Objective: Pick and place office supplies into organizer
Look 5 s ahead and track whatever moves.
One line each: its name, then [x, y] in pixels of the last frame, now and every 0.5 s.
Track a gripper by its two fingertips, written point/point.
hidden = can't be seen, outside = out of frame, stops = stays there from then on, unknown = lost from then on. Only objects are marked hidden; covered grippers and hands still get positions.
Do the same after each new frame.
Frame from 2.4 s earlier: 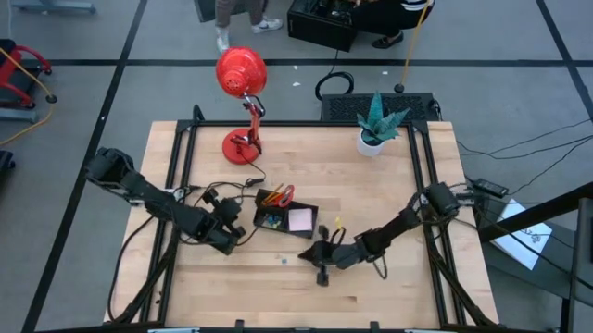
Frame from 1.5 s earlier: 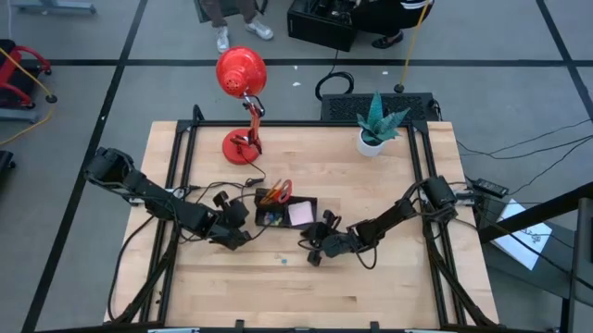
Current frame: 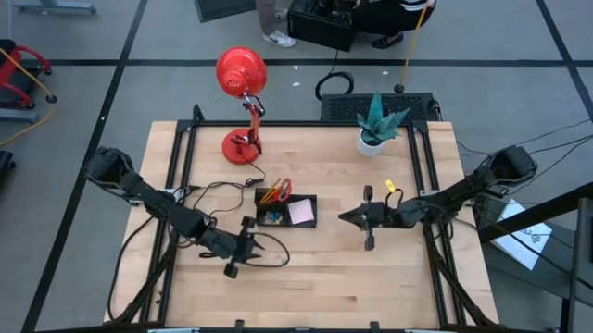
black desk organizer: [285, 209] [285, 209] [285, 209] [285, 212] [285, 220] stops
robot's left gripper: [265, 249]/[263, 255] [275, 252]/[271, 262] [278, 247]/[272, 262] [275, 251]/[272, 260] [275, 254]/[272, 264] [276, 252]/[272, 263] [276, 250]/[275, 261] [276, 249]/[275, 261] [277, 254]/[273, 267] [255, 287]/[245, 300] [268, 264]/[269, 276]

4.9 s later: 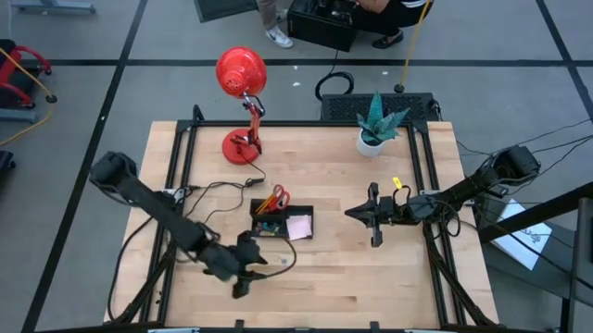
robot's left gripper: [268, 264]/[267, 277] [271, 257]/[273, 268] [274, 256]/[273, 267] [274, 253]/[274, 265] [273, 245]/[272, 257] [277, 249]/[277, 261] [279, 257]/[276, 269] [281, 254]/[279, 266] [281, 252]/[279, 264] [280, 253]/[279, 262] [279, 258]/[278, 261]

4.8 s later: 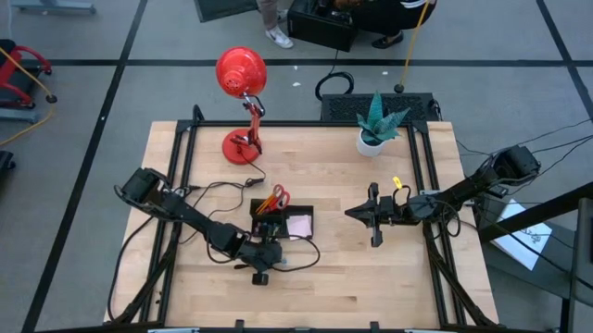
robot's left gripper: [279, 257]/[279, 260] [275, 264]/[275, 268] [263, 236]/[263, 240] [264, 231]/[264, 235] [264, 227]/[264, 231] [264, 225]/[264, 229] [264, 222]/[264, 232] [265, 222]/[265, 231] [272, 249]/[271, 259] [279, 270]/[274, 278] [283, 263]/[276, 269]

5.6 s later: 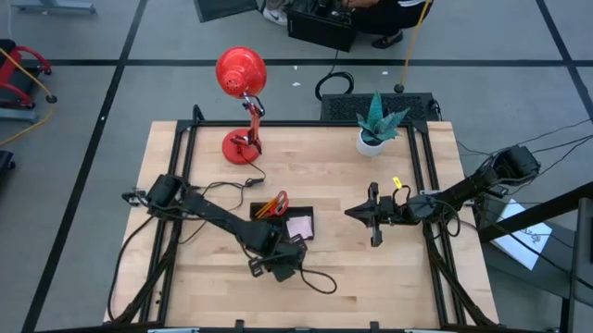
robot's left gripper: [290, 259]/[281, 263] [288, 260]/[280, 264] [286, 261]/[282, 262] [287, 257]/[284, 259] [281, 239]/[279, 242] [271, 231]/[271, 235] [269, 223]/[269, 226] [270, 224]/[270, 228] stops

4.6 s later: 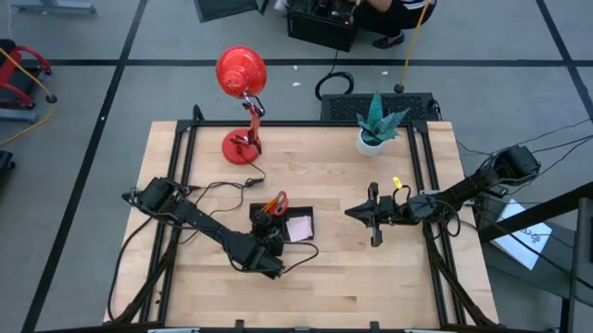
robot's left gripper: [269, 227]/[268, 231] [269, 227]/[268, 232] [269, 224]/[267, 232] [272, 218]/[271, 224] [238, 236]/[238, 237] [221, 216]/[221, 217] [220, 201]/[220, 201] [213, 185]/[213, 185] [221, 199]/[221, 199] [218, 189]/[218, 189] [226, 201]/[226, 201]
robot's right gripper: [345, 212]/[345, 212] [345, 212]/[345, 212] [345, 212]/[345, 212] [345, 212]/[345, 212] [345, 216]/[345, 215] [333, 213]/[333, 213] [328, 192]/[328, 192] [352, 198]/[352, 198] [366, 197]/[366, 197] stops

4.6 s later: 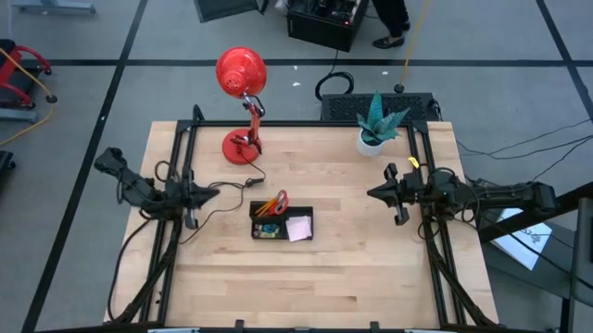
robot's left gripper: [219, 191]/[219, 191] [227, 204]/[227, 204] [232, 201]/[232, 201] [233, 188]/[233, 189] stops

